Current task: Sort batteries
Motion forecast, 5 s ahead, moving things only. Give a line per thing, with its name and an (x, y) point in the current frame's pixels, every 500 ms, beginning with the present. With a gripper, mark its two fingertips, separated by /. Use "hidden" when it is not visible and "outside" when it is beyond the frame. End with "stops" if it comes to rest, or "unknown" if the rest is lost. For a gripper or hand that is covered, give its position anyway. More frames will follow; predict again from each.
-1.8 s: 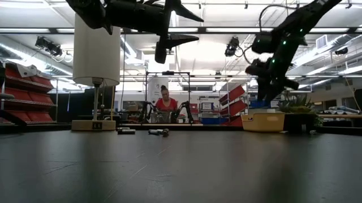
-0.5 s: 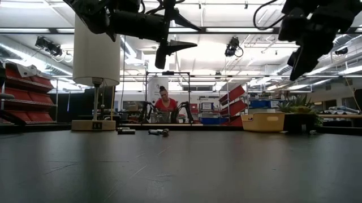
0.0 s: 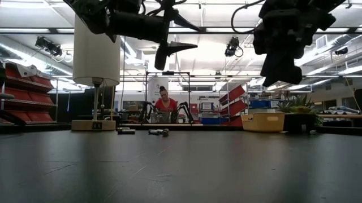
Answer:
silver and black battery: (312, 132) (312, 132) (312, 132) (312, 132) (312, 132) (312, 132) (312, 132) (312, 132) (311, 132) (294, 128) (242, 100)
left gripper: (201, 30)/(198, 46) (203, 37)/(197, 49) (200, 37)/(196, 50) (198, 38)/(195, 50) (196, 37)/(194, 50) (196, 37)/(194, 49) (196, 38)/(193, 51) (194, 42)/(191, 54) (192, 45)/(190, 57) (192, 46)/(189, 58) (190, 48)/(187, 60)
right gripper: (261, 75)/(264, 86) (272, 72)/(277, 80) (283, 81)/(291, 87) (295, 89)/(304, 94) (301, 100)/(316, 104) (304, 113)/(326, 116) (303, 121)/(324, 126) (301, 128)/(321, 131) (302, 133)/(316, 134) (291, 127)/(297, 129) (240, 97)/(244, 101)

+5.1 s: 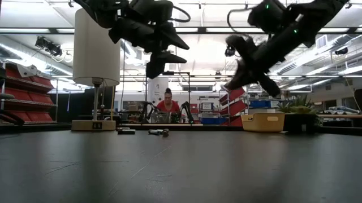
silver and black battery: (225, 89) (201, 37) (198, 30) (197, 27) (197, 28) (196, 31) (196, 32) (186, 28) (104, 28) (55, 28) hidden
left gripper: (189, 48)/(187, 61) (199, 30)/(196, 44) (200, 21)/(199, 35) (201, 22)/(199, 35) (201, 24)/(198, 33) (200, 26)/(197, 33) (201, 28)/(196, 34) (191, 24)/(186, 30) (115, 24)/(111, 30) (62, 24)/(59, 32) outside
right gripper: (224, 86)/(228, 90) (200, 34)/(201, 41) (199, 28)/(200, 34) (198, 24)/(198, 30) (196, 25)/(196, 31) (194, 27)/(195, 34) (194, 24)/(196, 36) (201, 25)/(204, 41) (213, 39)/(219, 53) (217, 49)/(221, 63) (224, 44)/(224, 61)

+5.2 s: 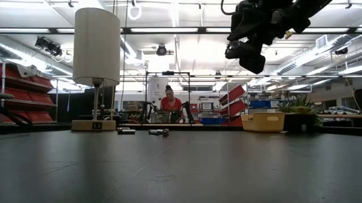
left gripper: outside outside outside outside outside outside (93, 64)/(81, 65) (111, 90)/(106, 90) (120, 110)/(118, 108) (125, 117)/(123, 115) (126, 120)/(124, 118)
right gripper: (227, 39)/(226, 56) (226, 36)/(224, 54) (224, 32)/(222, 51) (223, 29)/(221, 48) (221, 30)/(219, 49) (219, 30)/(217, 47) (216, 34)/(216, 48) (215, 40)/(215, 50) (214, 45)/(215, 54) (214, 48)/(215, 57) (214, 50)/(215, 58)

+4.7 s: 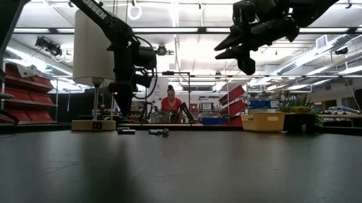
copper and black battery: (123, 129) (123, 129) (123, 129) (124, 129) (131, 117) (142, 95) (128, 46) (66, 13) hidden hidden hidden
left gripper: (126, 117)/(124, 115) (126, 122)/(124, 120) (122, 130)/(121, 128) (121, 132)/(121, 130) (130, 120)/(129, 118) (142, 97)/(141, 95) (127, 48)/(125, 47) (71, 17)/(64, 14) outside outside outside
right gripper: (214, 50)/(215, 58) (213, 51)/(214, 58) (213, 51)/(214, 60) (213, 50)/(214, 58) (213, 50)/(214, 58) (213, 49)/(214, 57) (215, 45)/(215, 54) (218, 38)/(217, 47) (222, 30)/(220, 41) stops

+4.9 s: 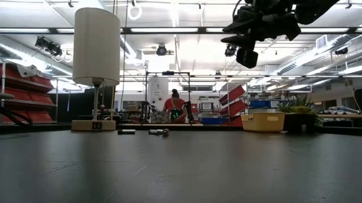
left gripper: outside outside outside outside (95, 73)/(88, 74) (110, 89)/(104, 90) (125, 106)/(119, 106) (132, 110)/(125, 110) (133, 105)/(126, 106) (137, 108)/(130, 111) (133, 122)/(127, 124)
right gripper: (222, 30)/(221, 41) (222, 29)/(221, 40) (221, 28)/(220, 39) (220, 27)/(219, 38) (219, 26)/(218, 37) (217, 31)/(217, 41) (216, 35)/(216, 45) (209, 43)/(210, 52) (200, 52)/(200, 60) (195, 69)/(196, 77) (190, 93)/(192, 101)

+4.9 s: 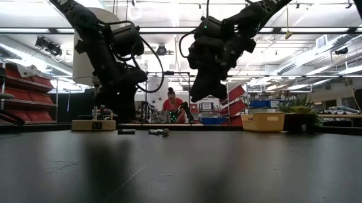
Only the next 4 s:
black battery: (127, 132) (127, 132) (127, 132) (138, 113) (157, 76) hidden hidden hidden hidden
left gripper: (135, 120)/(127, 123) (128, 129)/(125, 129) (123, 136)/(123, 133) (135, 117)/(134, 115) (158, 80)/(155, 78) outside outside outside outside
right gripper: (190, 94)/(192, 102) (189, 87)/(191, 95) (188, 79)/(190, 87) (191, 64)/(192, 72) (201, 50)/(201, 58) (219, 41)/(219, 49) (231, 36)/(229, 45) stops

